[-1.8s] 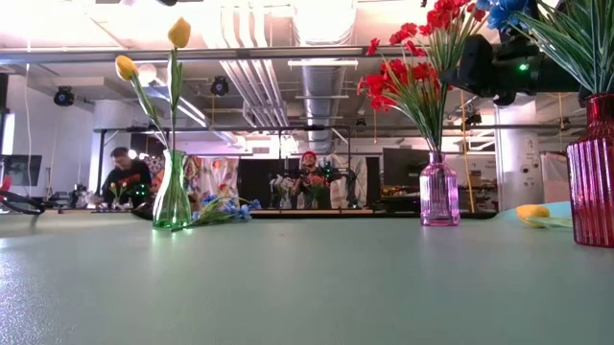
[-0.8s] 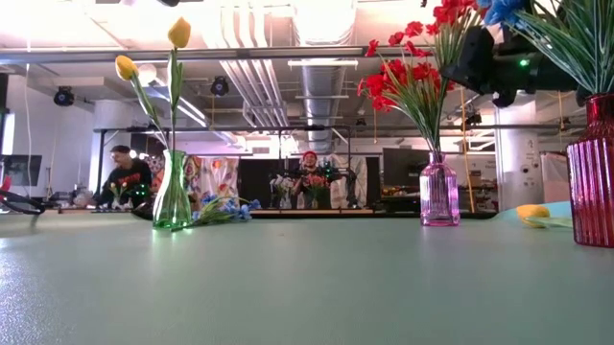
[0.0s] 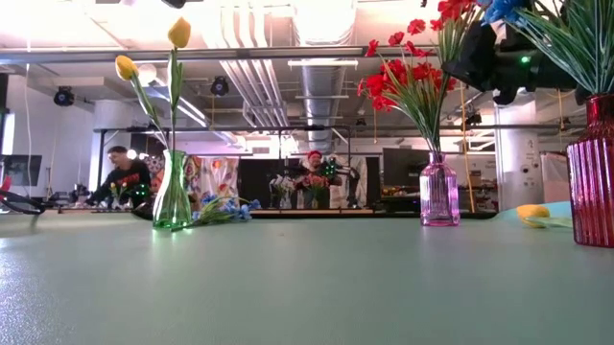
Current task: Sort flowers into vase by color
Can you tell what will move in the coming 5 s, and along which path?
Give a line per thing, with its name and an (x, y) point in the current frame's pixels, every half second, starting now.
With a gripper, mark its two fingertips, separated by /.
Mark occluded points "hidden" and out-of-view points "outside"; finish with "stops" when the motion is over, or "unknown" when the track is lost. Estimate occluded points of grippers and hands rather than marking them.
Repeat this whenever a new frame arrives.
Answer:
red flower bunch: (452, 40) (447, 47) (445, 50) (445, 51) (444, 52) (442, 56) (442, 62) (441, 68) (439, 74) (437, 78) (436, 79)
robot's right gripper: (442, 73)/(443, 74) (437, 84)/(437, 85) (436, 86)/(437, 87) (436, 87)/(437, 87) (436, 89)/(437, 89) (434, 89)/(439, 92) (435, 101)/(435, 102) (435, 113)/(435, 114) (435, 122)/(436, 122) (434, 121)/(437, 122) (433, 124)/(440, 128)

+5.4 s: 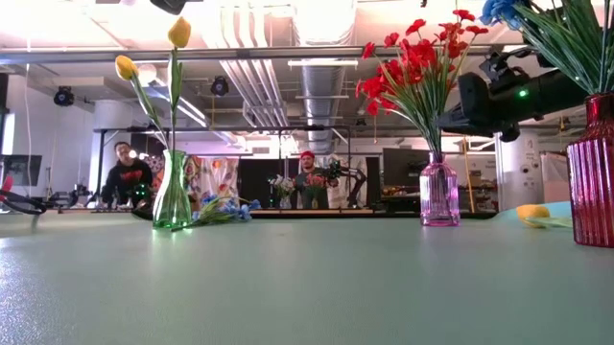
robot's left gripper: outside outside outside outside (238, 2)/outside (255, 33)/(264, 17) (235, 90)/(245, 78) (184, 163)/(203, 160) (186, 188)/(213, 196) (171, 219)/(198, 227) (174, 233)/(194, 236)
robot's right gripper: (436, 127)/(444, 132) (440, 132)/(450, 140) (441, 135)/(452, 145) (464, 123)/(477, 131) (475, 116)/(488, 123) (471, 104)/(483, 113) stops

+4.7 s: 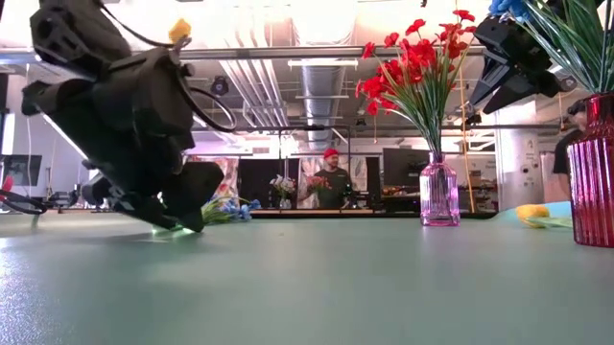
blue flower bunch: (219, 213) (219, 213) (240, 214) (260, 214) (264, 215) (264, 215) (268, 214) (286, 204) (302, 163) (312, 67) hidden
robot's left gripper: (172, 229)/(198, 234) (177, 235)/(190, 237) (195, 238)/(199, 239) (180, 246)/(182, 248) (172, 208)/(177, 208) (217, 193)/(233, 201) (233, 225)/(250, 233) (244, 235)/(245, 236) (253, 175)/(253, 175) (265, 61)/(265, 61) outside
robot's right gripper: (473, 105)/(485, 115) (473, 105)/(486, 115) (473, 105)/(486, 115) (474, 106)/(486, 115) (474, 106)/(486, 115) (475, 107)/(487, 117) (475, 108)/(487, 117) (475, 108)/(487, 117) (472, 91)/(483, 103) (474, 54)/(481, 72) outside/(450, 13)

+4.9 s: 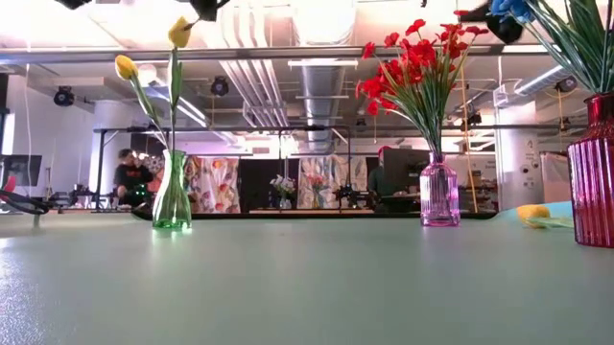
robot's left gripper: outside outside outside outside outside outside outside outside outside outside (313, 10)/outside
robot's right gripper: (459, 1)/(458, 26) outside outside outside outside outside outside outside outside outside outside

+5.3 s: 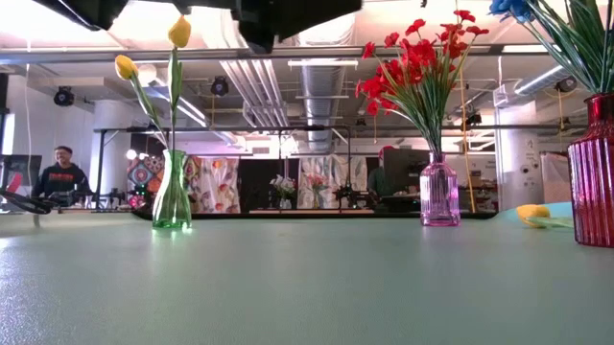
blue flower bunch: hidden hidden (422, 11) (444, 13) (466, 15) (478, 18) (489, 21) (499, 25) (506, 29) (511, 29) (512, 24)
robot's left gripper: (361, 4)/outside (377, 2)/outside outside (384, 4)/outside (383, 5)/outside (384, 2)/outside outside outside outside outside outside
robot's right gripper: outside outside outside outside outside outside outside outside outside/(497, 6) outside outside

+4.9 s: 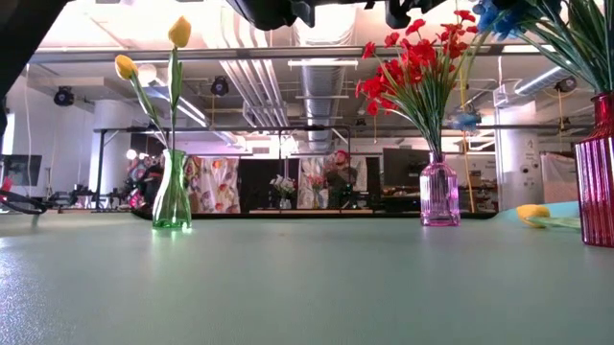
blue flower bunch: (513, 27) (508, 14) (508, 10) (503, 5) (499, 3) (501, 2) (504, 1) (506, 2) (516, 6) (528, 11) (528, 11)

